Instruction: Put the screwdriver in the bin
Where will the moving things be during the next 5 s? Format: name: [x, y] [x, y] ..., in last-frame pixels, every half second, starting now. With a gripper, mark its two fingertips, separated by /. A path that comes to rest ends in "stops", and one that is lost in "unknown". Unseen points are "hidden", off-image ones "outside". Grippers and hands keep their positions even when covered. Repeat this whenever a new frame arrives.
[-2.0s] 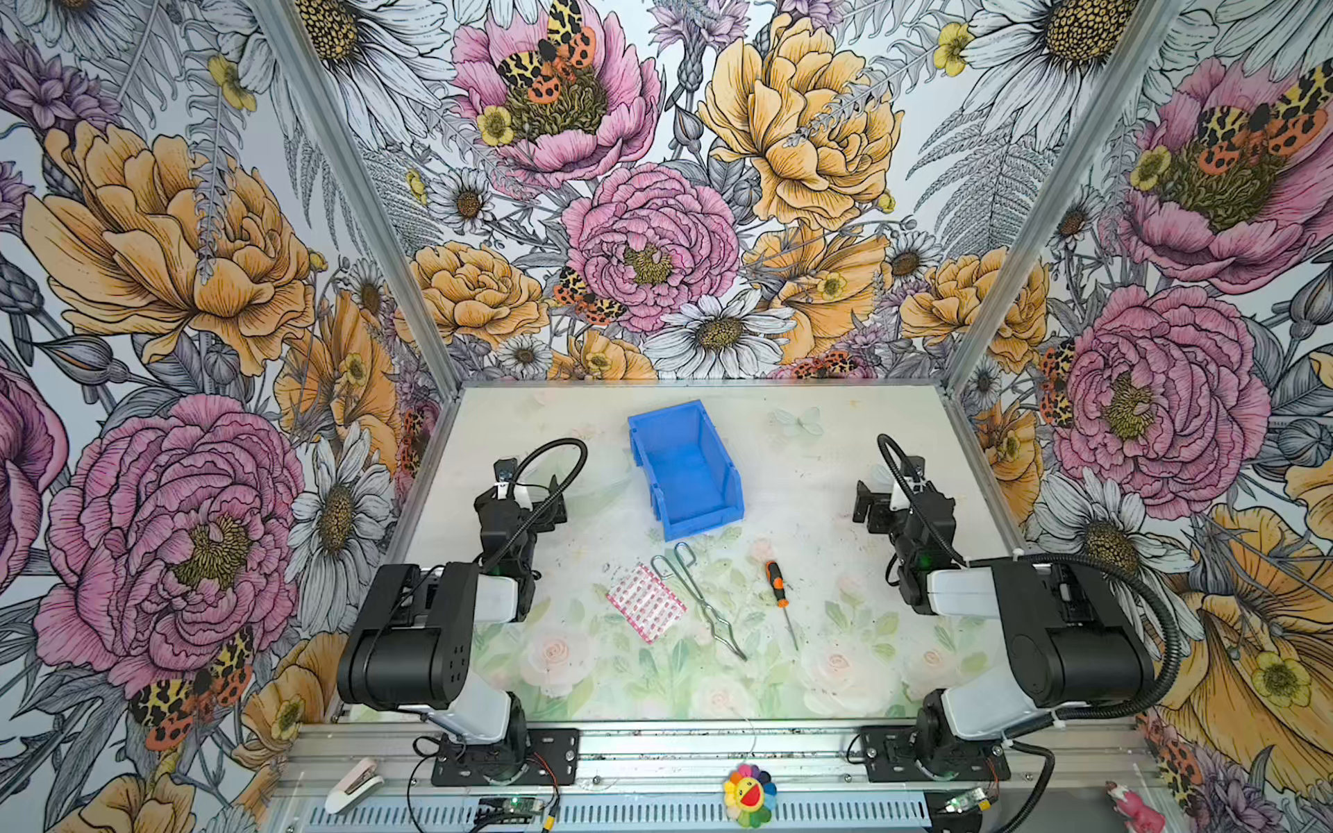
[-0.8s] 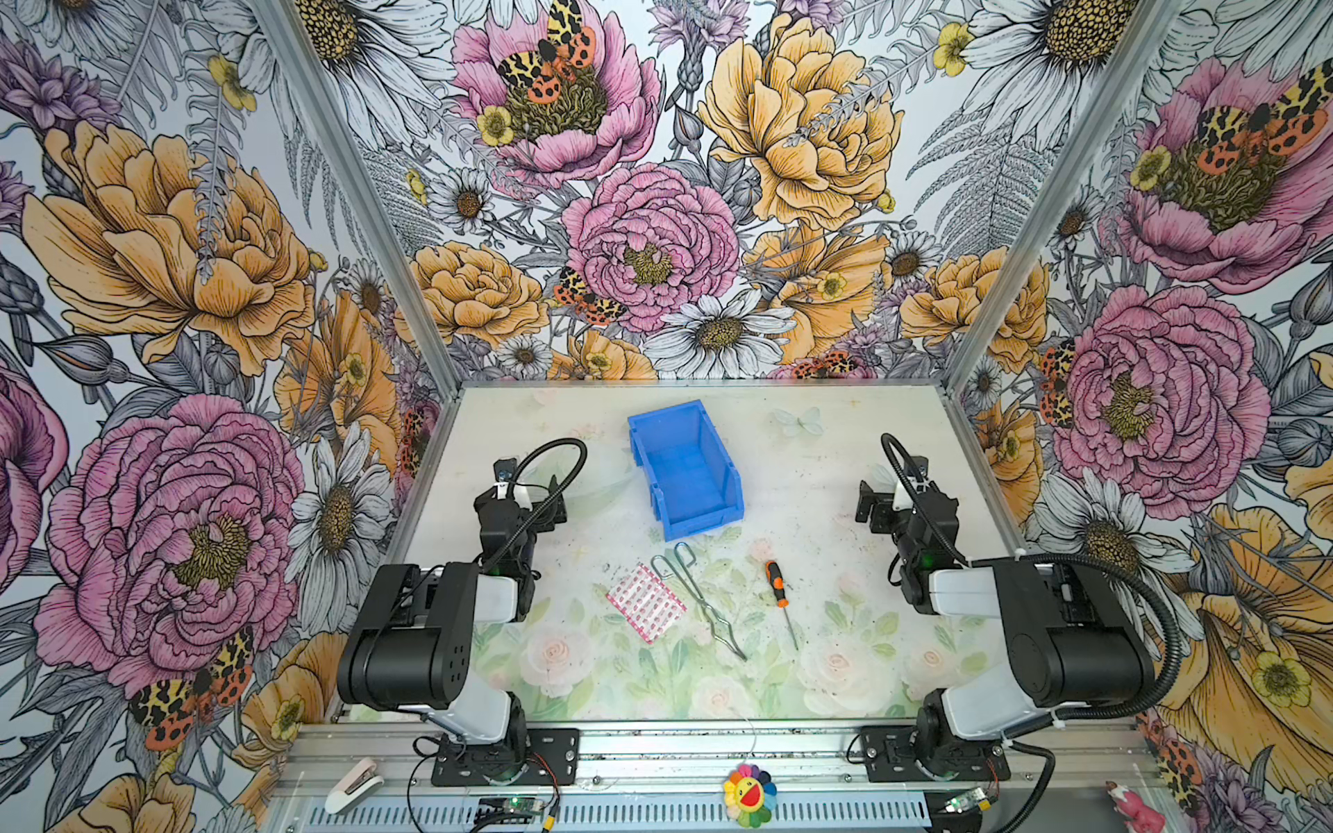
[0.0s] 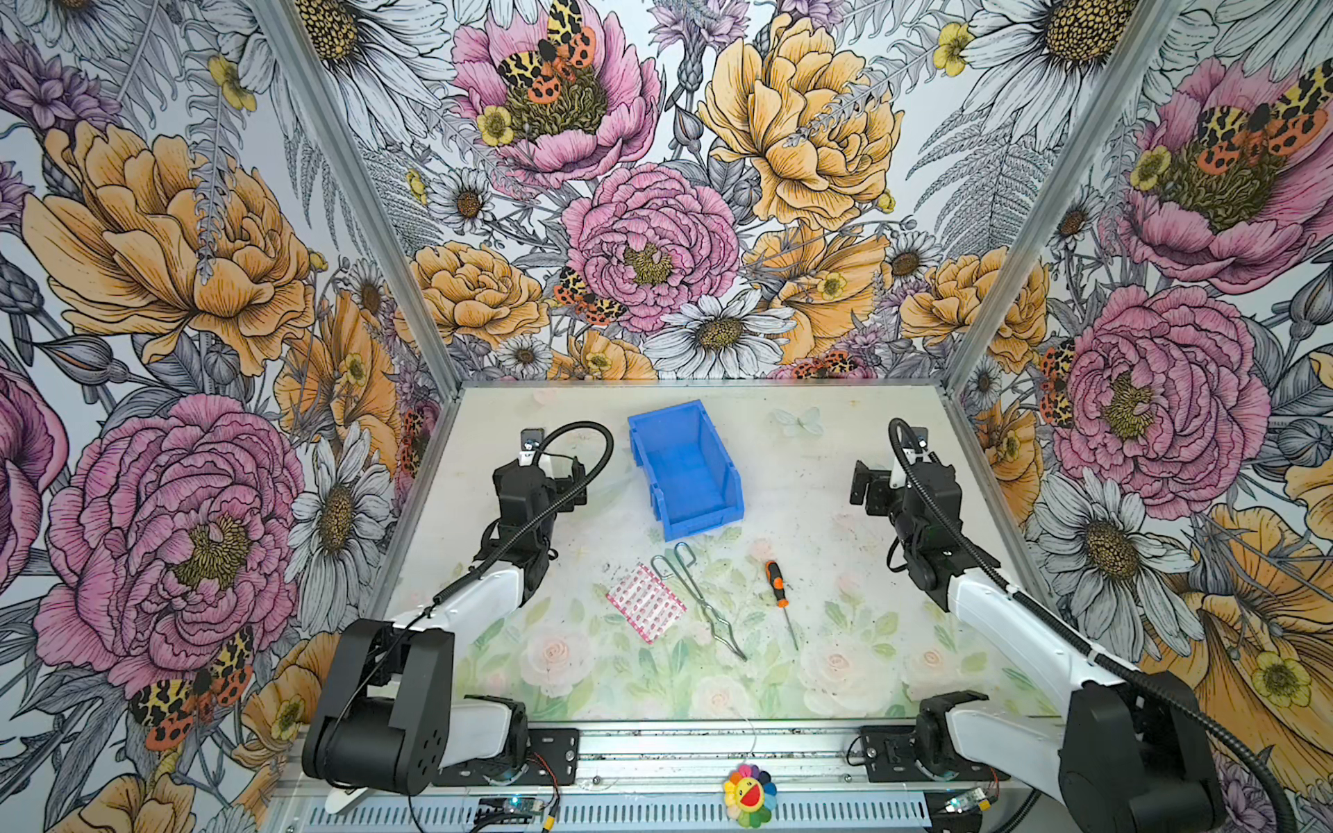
orange and black screwdriver: [781, 598] [781, 598] [781, 598] [781, 598] [781, 598] [774, 576] [751, 513] [721, 453] [691, 450] [685, 467] [685, 470]
left gripper: [508, 496]/[579, 494] [544, 502]/[612, 504] [623, 546]/[685, 562] [630, 544]/[692, 561] [634, 539]/[695, 557] [612, 538]/[675, 552] [594, 540]/[658, 553] [577, 540]/[642, 552] [574, 528]/[639, 539] [585, 525]/[648, 537] [585, 523]/[650, 535]
right gripper: [854, 496]/[923, 502] [825, 516]/[894, 519] [785, 529]/[850, 523] [774, 553]/[826, 546] [767, 576]/[806, 568] [763, 562]/[780, 558] [741, 500]/[757, 496] [710, 440]/[727, 436] [678, 440]/[695, 436] [670, 459]/[688, 452] [667, 462]/[689, 454]

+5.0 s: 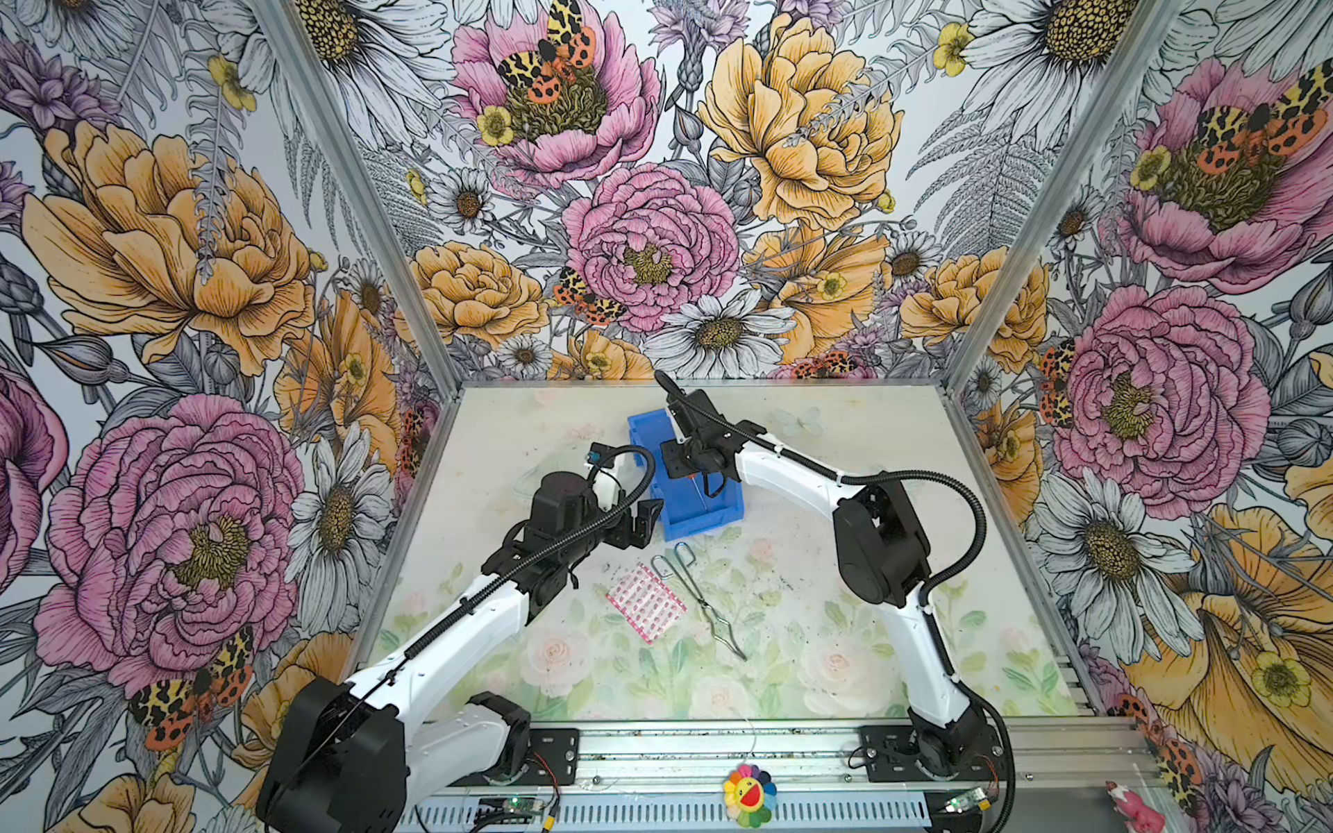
left gripper: [585, 523]/[650, 535] [577, 525]/[642, 537] [541, 546]/[608, 550] [504, 548]/[573, 548] [475, 560]/[550, 558] [475, 550]/[550, 544] [481, 520]/[554, 512] stops
right gripper: [666, 462]/[689, 454] [666, 446]/[712, 433] [708, 469]/[766, 454] [804, 516]/[871, 516] [860, 558]/[929, 566] [875, 564]/[943, 573] [868, 542]/[937, 550] [862, 522]/[931, 530] [860, 514]/[929, 520] stops

